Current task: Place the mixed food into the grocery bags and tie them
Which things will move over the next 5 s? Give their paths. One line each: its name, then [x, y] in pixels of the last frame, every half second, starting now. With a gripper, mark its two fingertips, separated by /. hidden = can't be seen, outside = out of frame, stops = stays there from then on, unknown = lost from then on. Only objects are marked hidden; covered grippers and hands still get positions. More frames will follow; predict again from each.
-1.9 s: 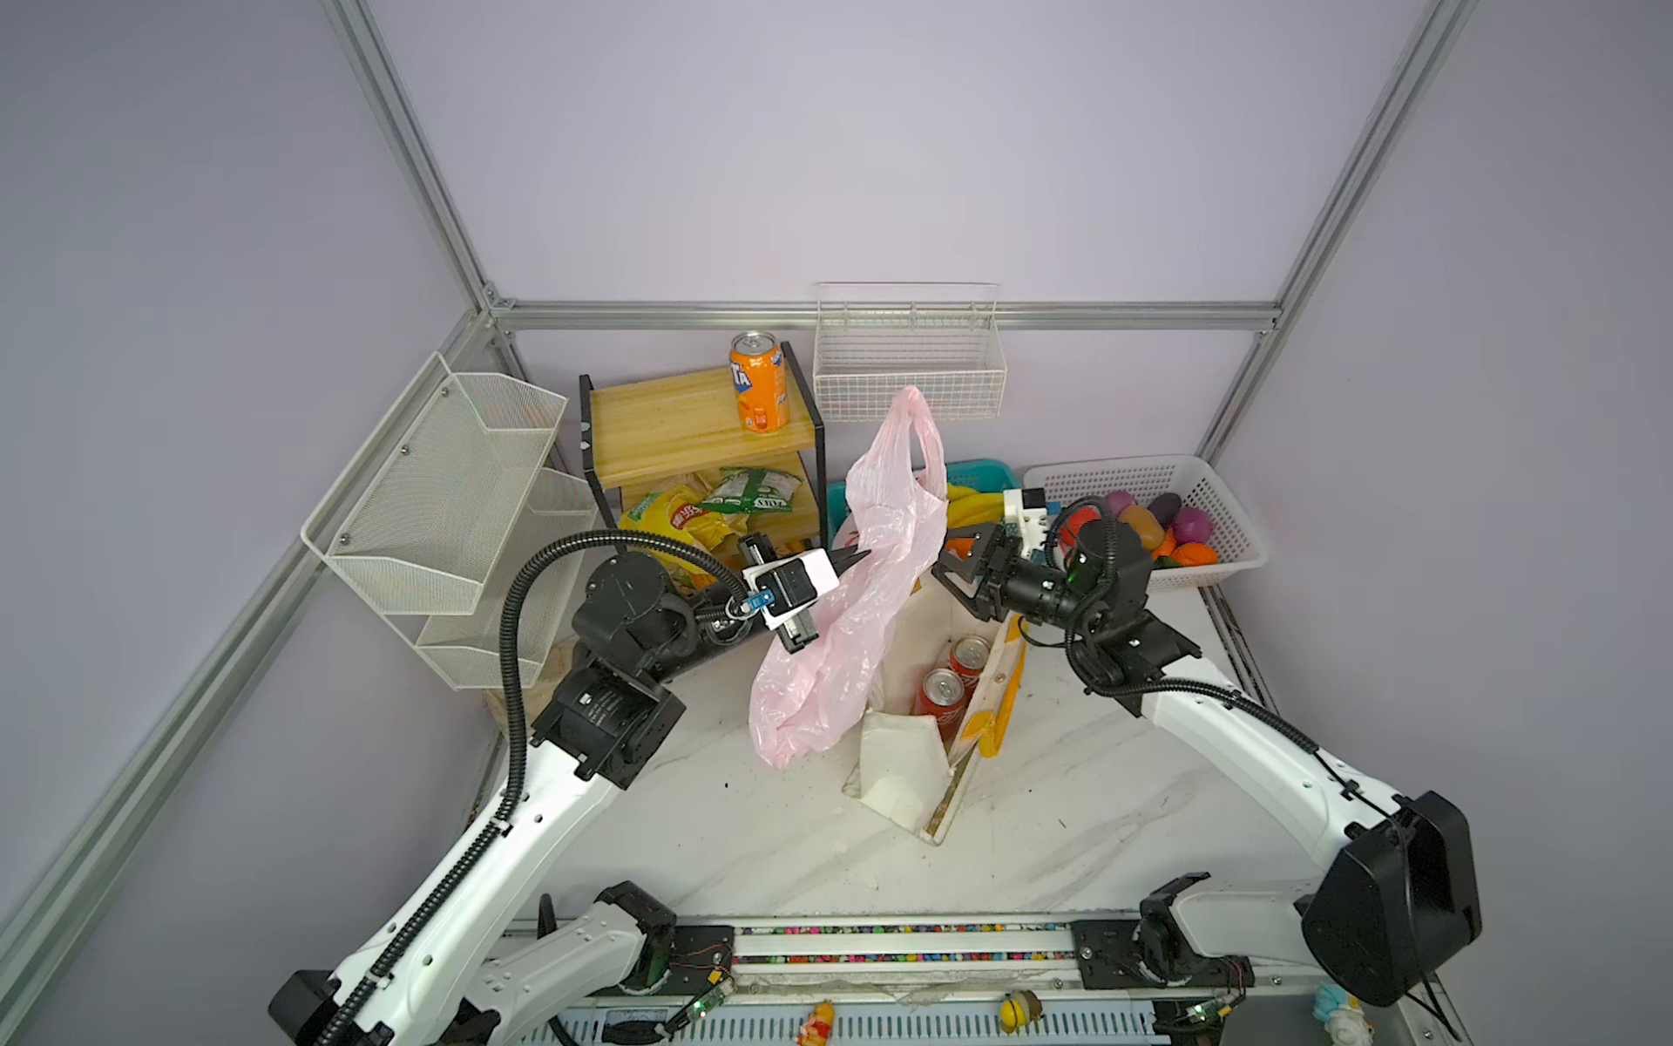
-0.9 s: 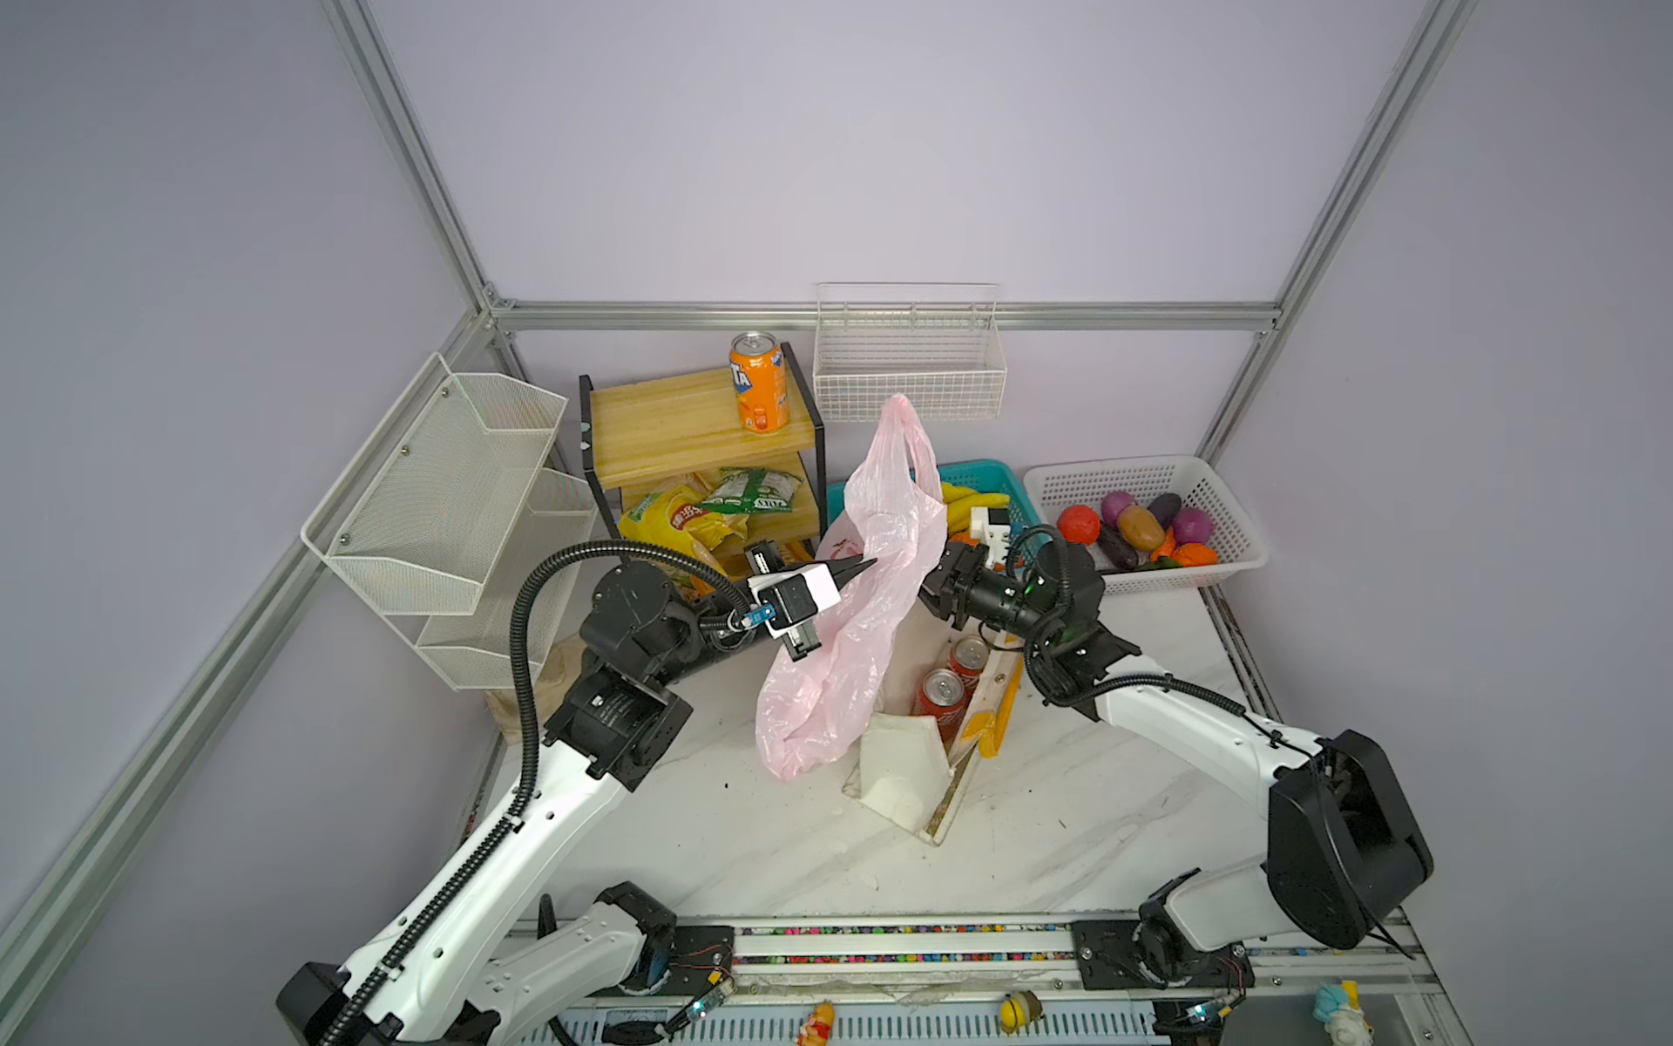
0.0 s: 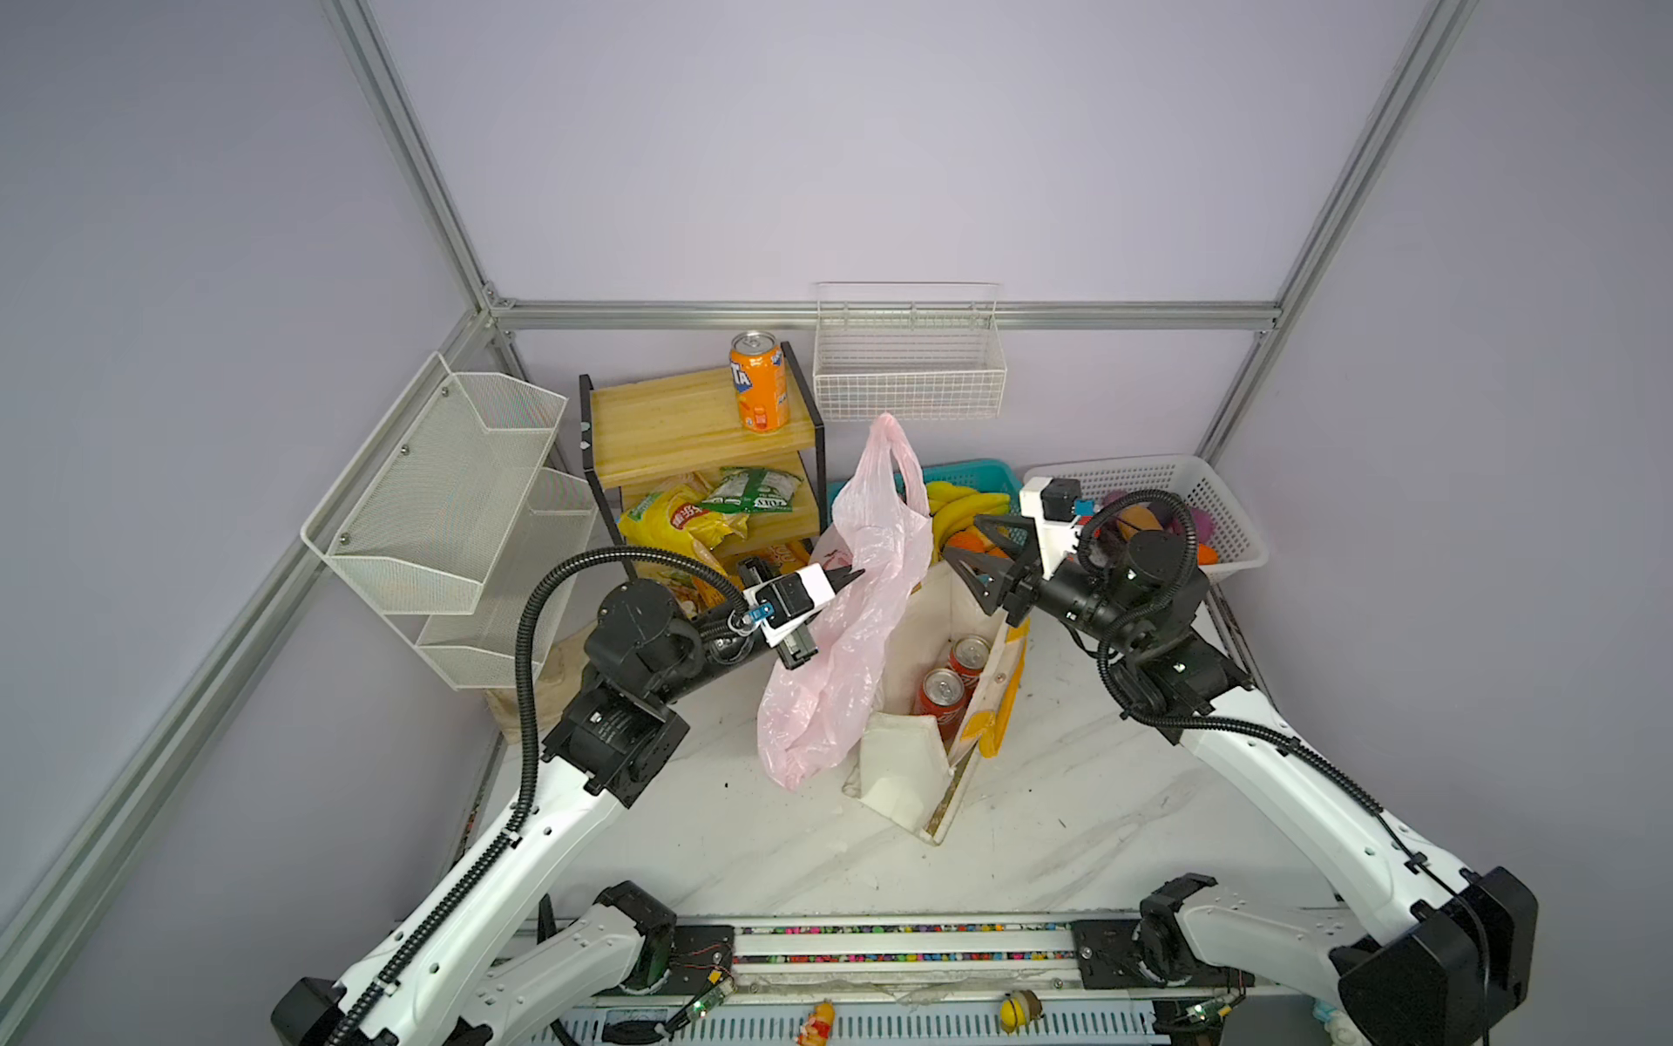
pink plastic bag: [850, 617] [850, 620] [850, 620] [826, 570] [847, 530] [868, 490] [937, 452] [1006, 452] [1013, 471] [1000, 482] [981, 488]
white tote bag with yellow handles: [933, 703] [933, 703] [933, 703] [933, 703] [933, 703] [933, 703] [933, 703] [932, 703] [927, 703] [875, 698] [791, 689]
red soda can: [941, 698] [941, 698] [941, 698] [941, 698] [941, 698] [941, 698] [941, 698] [941, 698] [941, 700] [887, 697] [797, 692]
red soda can: [967, 664] [967, 664] [967, 664] [967, 664] [967, 664] [967, 664] [967, 664] [967, 664] [967, 664] [915, 661] [828, 655]
robot's left gripper: [860, 567]/[862, 569] [862, 570]/[863, 573] [860, 570]/[862, 572] [784, 570]/[807, 597] [704, 609]/[765, 642] [668, 563]/[740, 575] [723, 588]/[783, 591] [841, 626]/[882, 632] [880, 617]/[885, 618] [824, 607]/[825, 607] [728, 601]/[730, 601]
robot's right gripper: [947, 551]/[975, 521] [896, 611]/[909, 554] [880, 581]/[881, 574] [862, 532]/[862, 530] [861, 563]/[862, 561] [908, 502]/[910, 501] [1044, 379]/[1046, 378] [1082, 395]/[1085, 394] [1085, 409]/[1087, 408] [1079, 417]/[1081, 416] [1050, 423]/[1053, 422]

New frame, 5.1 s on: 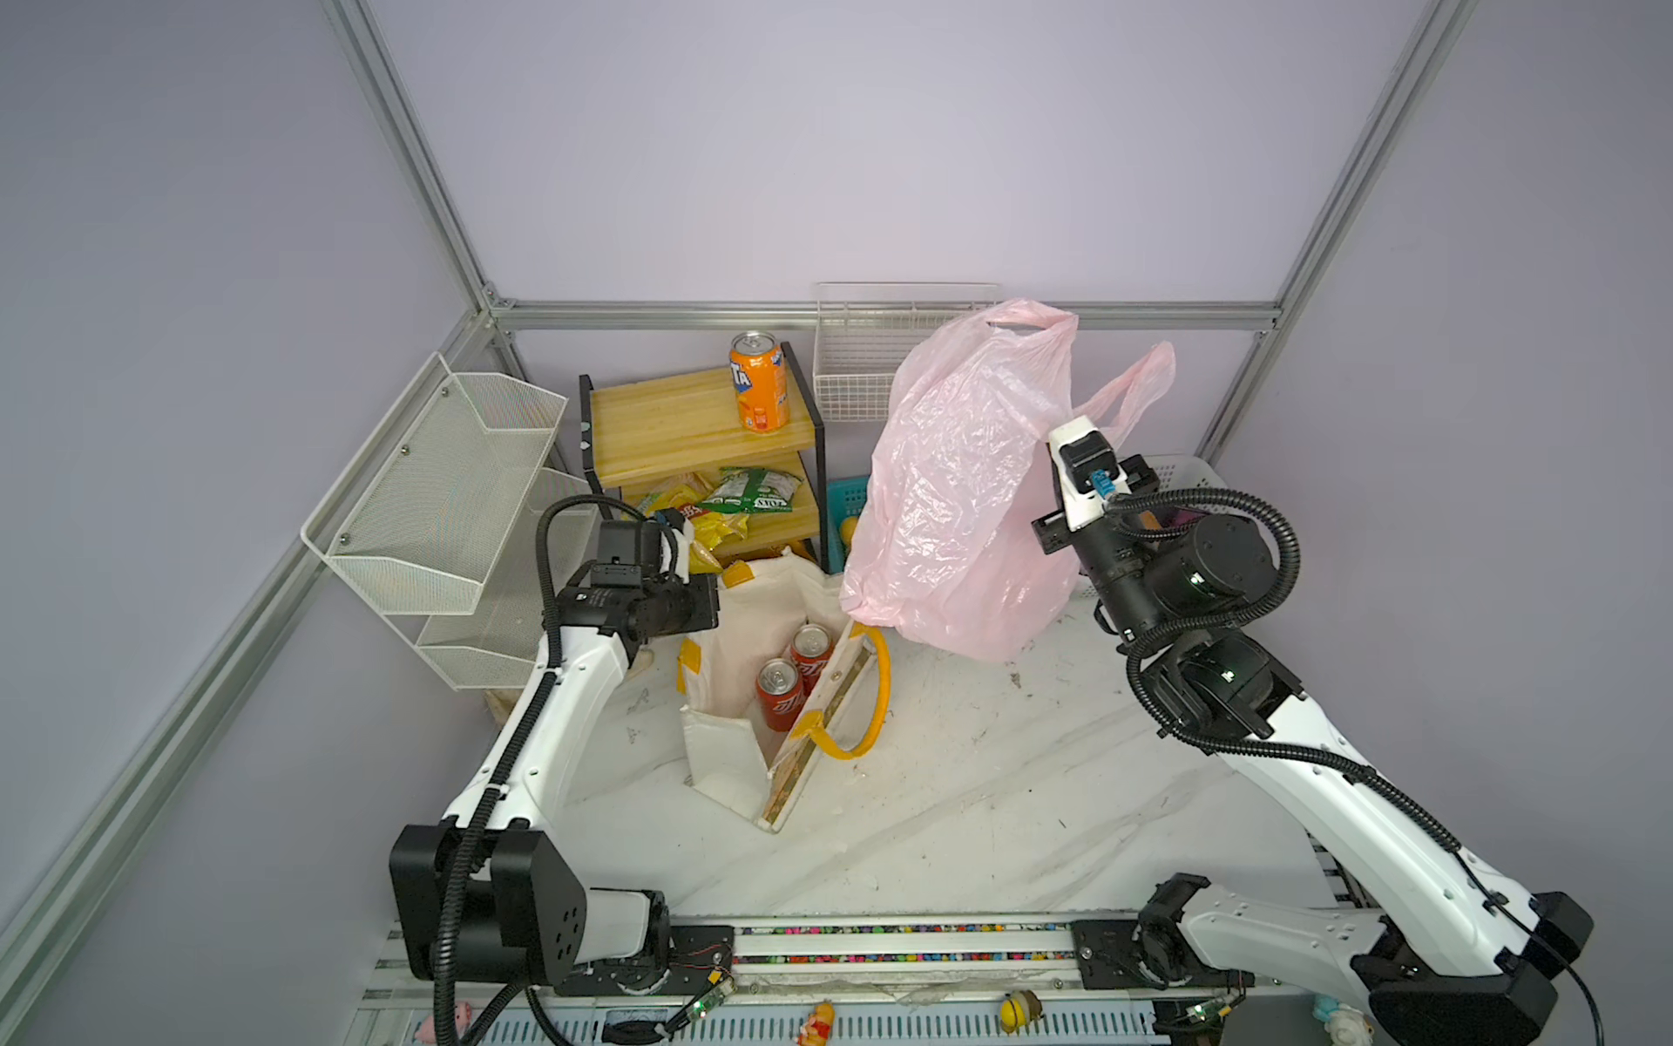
pink plastic bag: [978, 489] [947, 571] [930, 638] [908, 696] [908, 744] [918, 720] [920, 709] [910, 708] [889, 698] [890, 689] [903, 690]
robot's left gripper: [711, 601]/[713, 600] [687, 594]/[698, 593] [646, 570]/[702, 561] [760, 532]/[813, 541] [832, 568]/[882, 580] [840, 559]/[893, 567] [870, 584]/[915, 583] [902, 598]/[909, 597] [901, 532]/[902, 533] [907, 565]/[908, 567] [908, 576]/[908, 578]
robot's right gripper: [1042, 428]/[1044, 427] [981, 503]/[982, 501] [957, 567]/[958, 565] [960, 684]/[961, 682] [939, 696]/[940, 695] [941, 656]/[941, 655] [944, 657]/[945, 656] [944, 657]/[944, 656] [952, 658]/[1005, 603] [979, 532]/[1050, 515] [910, 532]/[965, 522]

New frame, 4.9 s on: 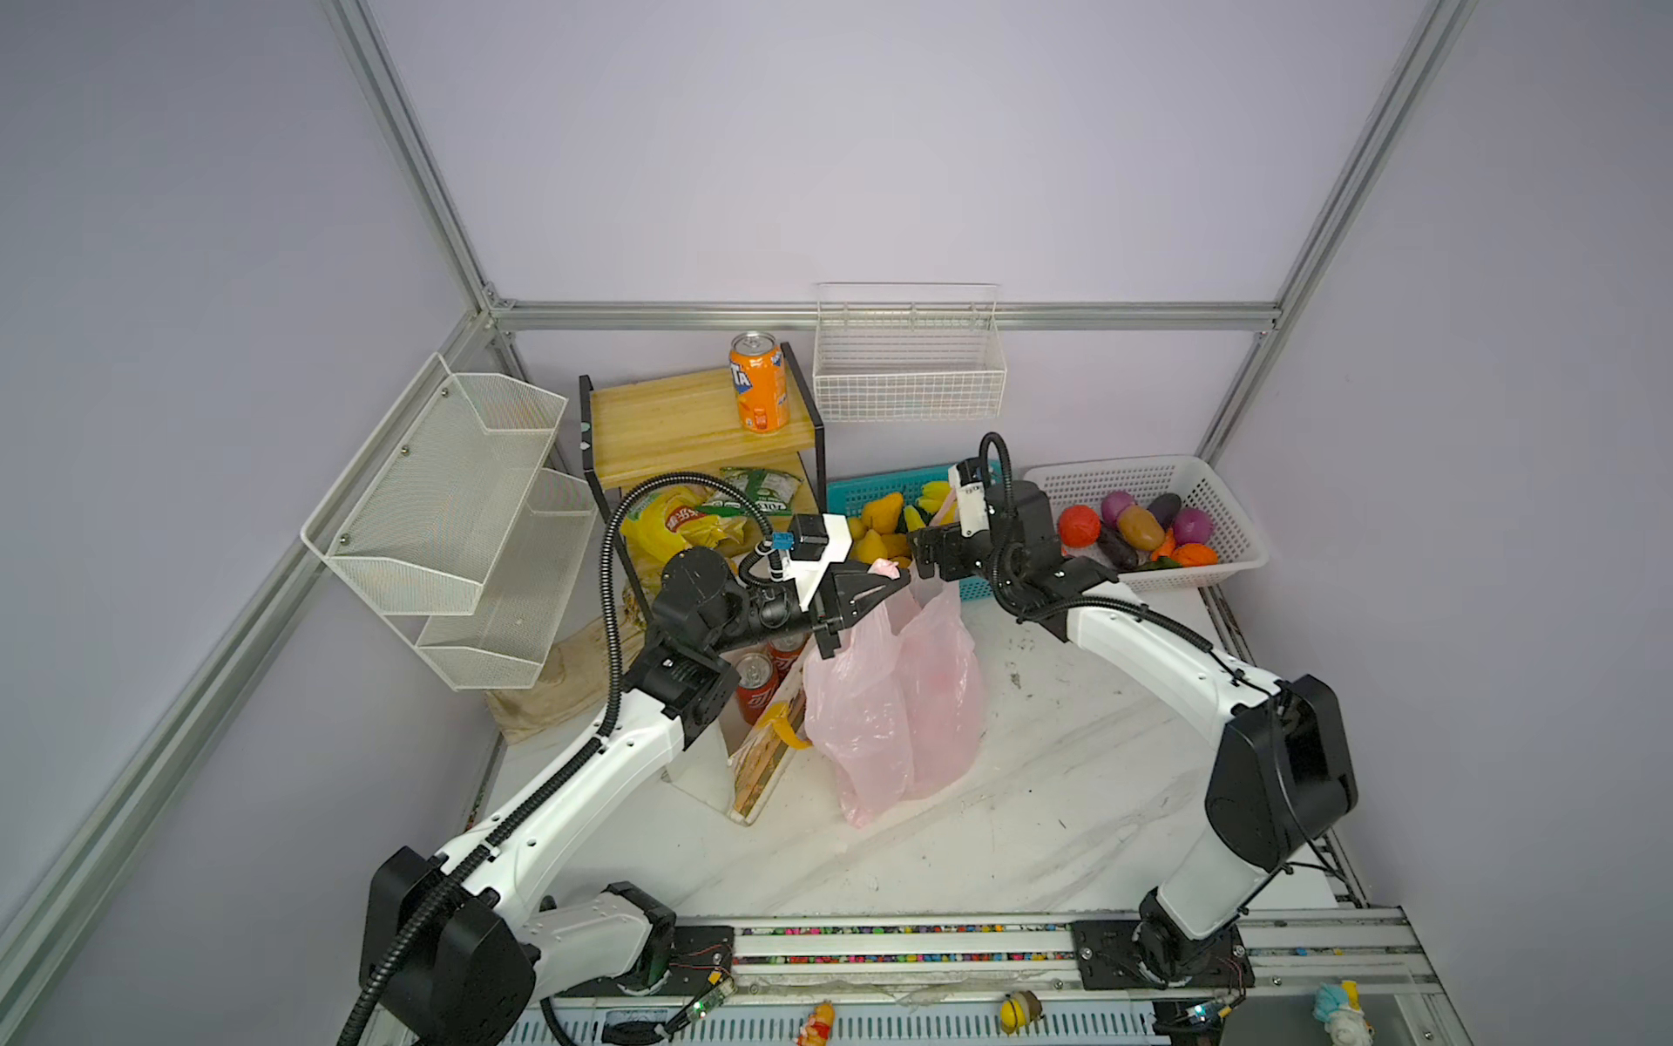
pink plastic bag: [894, 696] [940, 669] [985, 642] [989, 664] [984, 663] [983, 652] [964, 621] [928, 591] [935, 596] [919, 611] [894, 608]
robot's left gripper: [908, 575]/[908, 577] [907, 584]/[908, 587] [890, 592]/[905, 654] [895, 545]/[932, 589] [945, 623]/[982, 646] [966, 636]/[980, 644] [938, 583]/[939, 583] [931, 571]/[933, 571] [930, 579]/[931, 579] [829, 614]/[831, 614] [834, 586]/[836, 585]
robot's right gripper: [911, 535]/[967, 523] [937, 531]/[947, 529] [1025, 474]/[1026, 473] [1001, 496]/[1003, 495] [1001, 493]/[1003, 493] [997, 496]/[998, 495] [994, 510]/[1051, 503] [952, 591]/[1001, 584] [968, 602]/[979, 601] [1011, 611]/[1027, 611] [995, 562]/[1042, 554]

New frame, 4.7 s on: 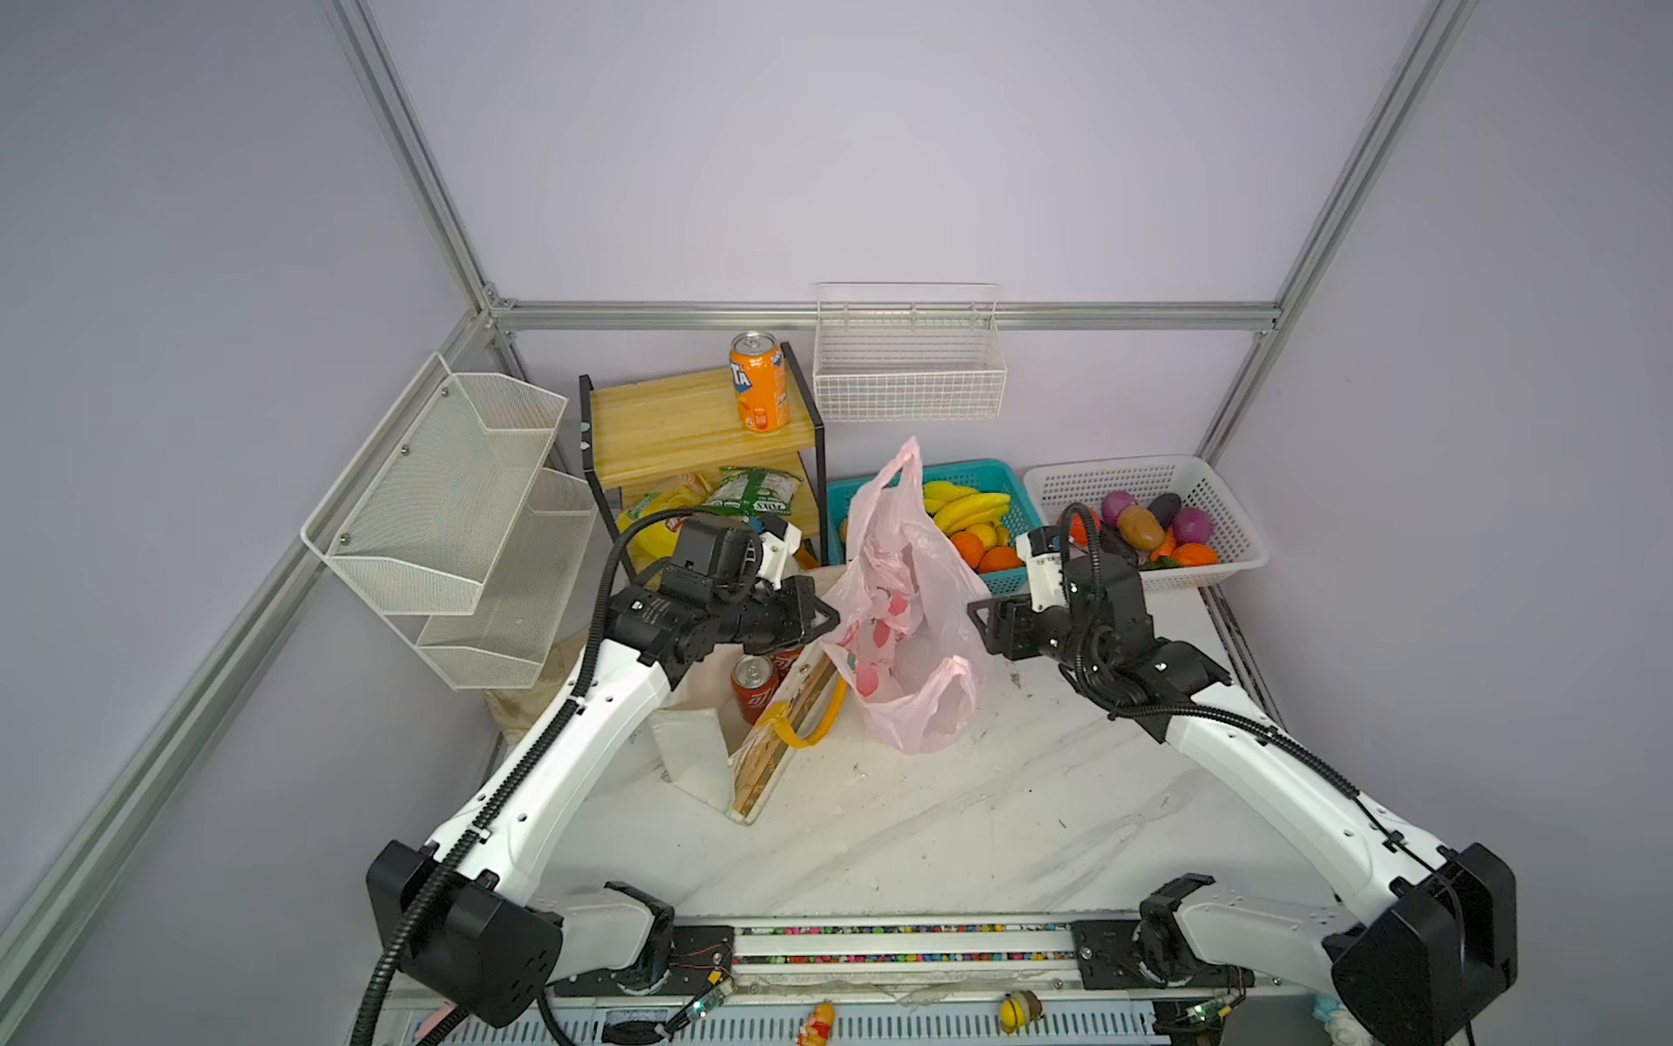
pink plastic bag: [904, 617] [887, 601] [873, 588] [868, 584] [868, 584] [869, 583] [870, 586] [902, 612] [915, 640] stops
orange fruit: [962, 552] [962, 552] [962, 552] [962, 552] [962, 552] [966, 547] [925, 552] [912, 602] [909, 632] hidden hidden
robot's left gripper: [838, 618]/[839, 618] [830, 576]/[831, 575] [831, 575]/[831, 575] [829, 570]/[830, 570] [829, 573]/[830, 573] [830, 572]/[831, 571] [841, 574]/[842, 574] [850, 581]/[851, 580] [875, 605]/[876, 604] [868, 587]/[869, 586] [835, 579]/[836, 578]
robot's right gripper: [971, 607]/[1012, 601] [1026, 533]/[1074, 533] [957, 528]/[1006, 521] [942, 549]/[986, 535] [943, 550]/[977, 538] [957, 513]/[992, 504] [911, 557]/[939, 533] [886, 611]/[915, 586] [891, 641]/[921, 616] [899, 660]/[941, 626] [909, 643]/[947, 602]

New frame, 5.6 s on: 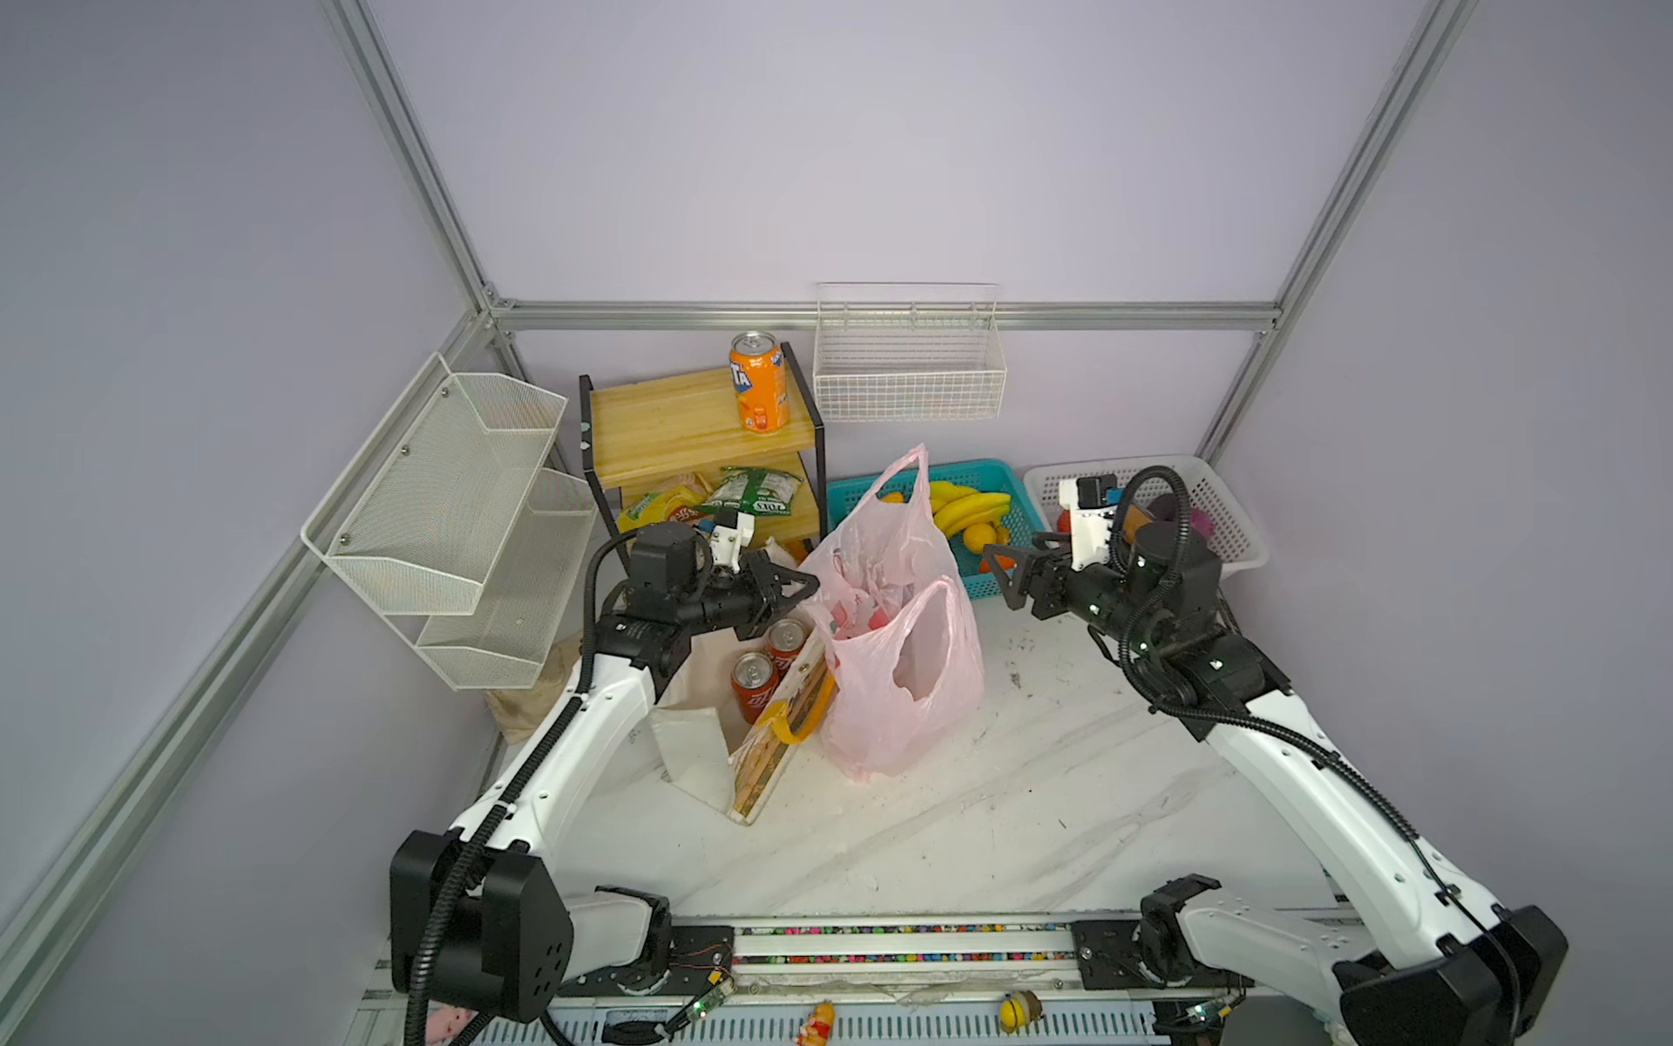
yellow banana bunch: [951, 523] [951, 523] [951, 523] [951, 523] [949, 521] [950, 520] [993, 541] [1006, 563] [973, 586] [934, 592] [896, 598]
robot's right gripper: [987, 548]/[1033, 537] [954, 538]/[1003, 535] [915, 538]/[956, 533] [901, 548]/[932, 543] [918, 542]/[936, 539] [931, 503]/[951, 500] [983, 518]/[1005, 515] [1031, 550]/[1054, 544] [963, 569]/[981, 557] [936, 582]/[950, 567] [909, 589]/[921, 573]

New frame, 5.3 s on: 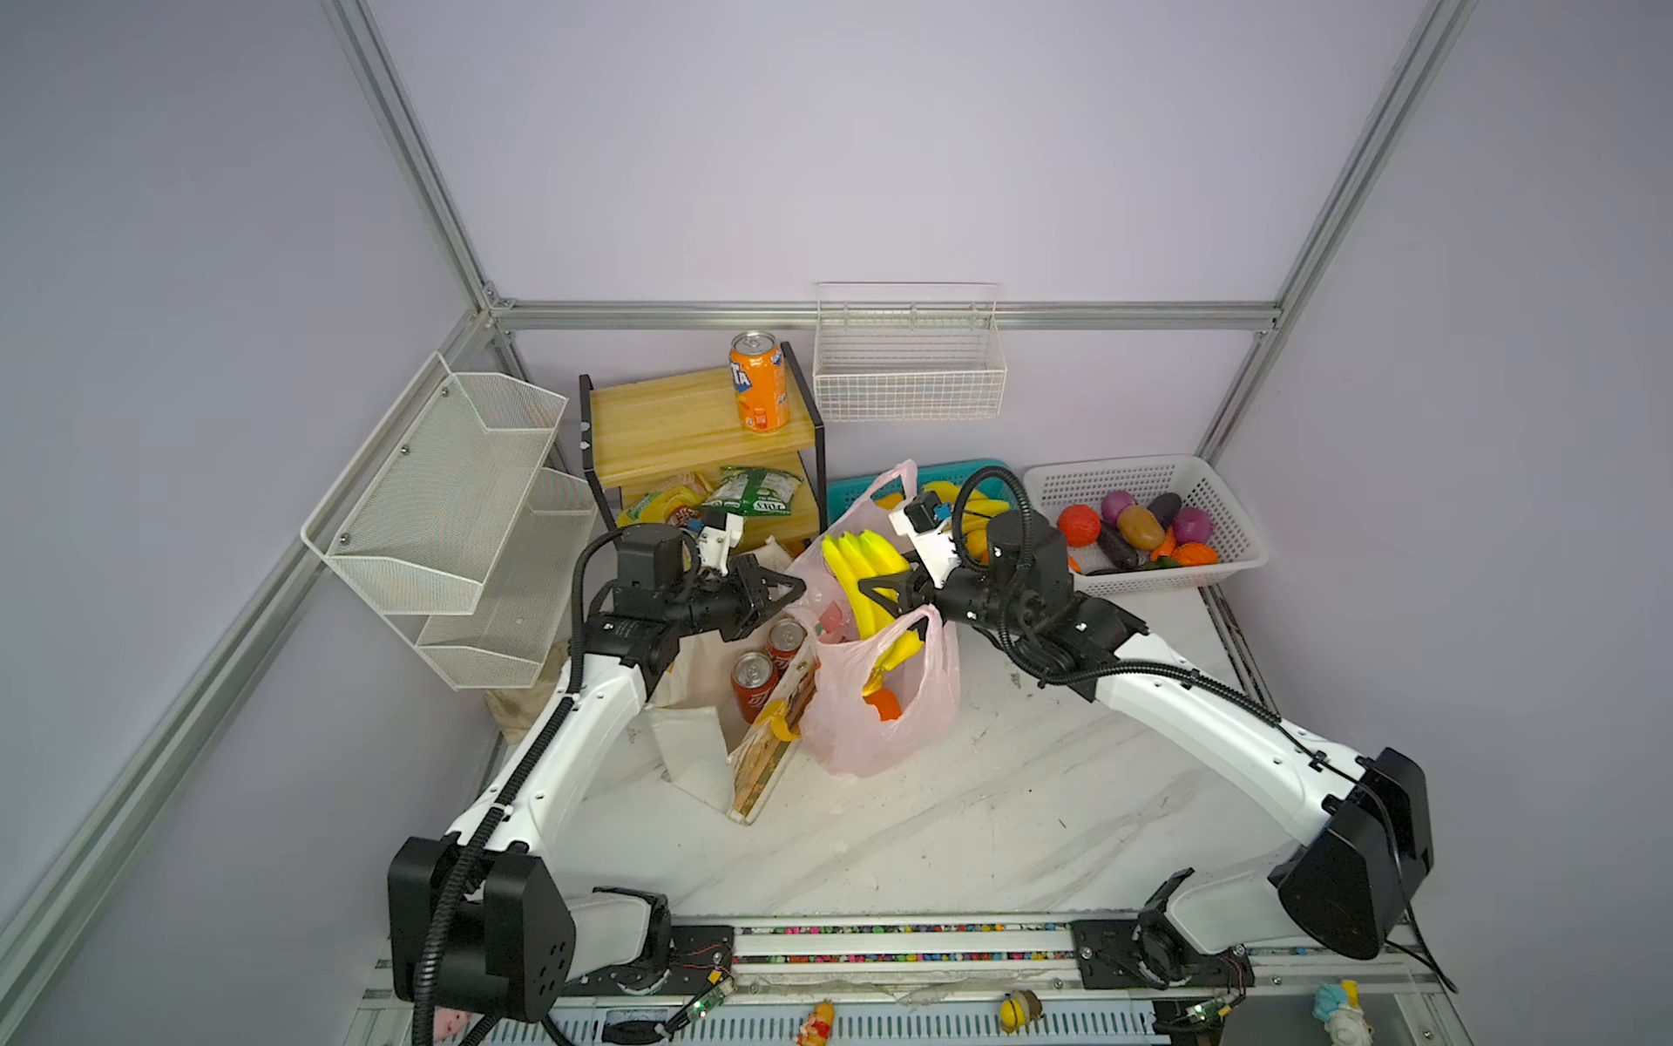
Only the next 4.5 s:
pink plastic bag: [873, 638] [879, 643] [881, 647] [883, 649] [889, 651] [890, 650] [891, 649] [899, 650] [907, 652] [915, 654]
yellow banana bunch: [873, 601] [897, 624] [910, 641] stops
robot's left gripper: [803, 587]/[804, 586] [803, 587]/[804, 586] [805, 586]/[806, 585] [806, 586]/[806, 585] [806, 586]/[806, 585] [806, 586]/[807, 585] [806, 587]/[807, 585] [765, 555]/[801, 541] [835, 535]/[887, 560] [857, 563]/[908, 596]
robot's right gripper: [862, 584]/[875, 568] [895, 610]/[913, 599] [902, 641]/[933, 624] [905, 613]/[943, 591] [949, 592]/[991, 568] [924, 589]/[965, 552] [925, 550]/[927, 547] [913, 541]/[914, 541] [914, 536]/[916, 536] [915, 528]/[916, 527]

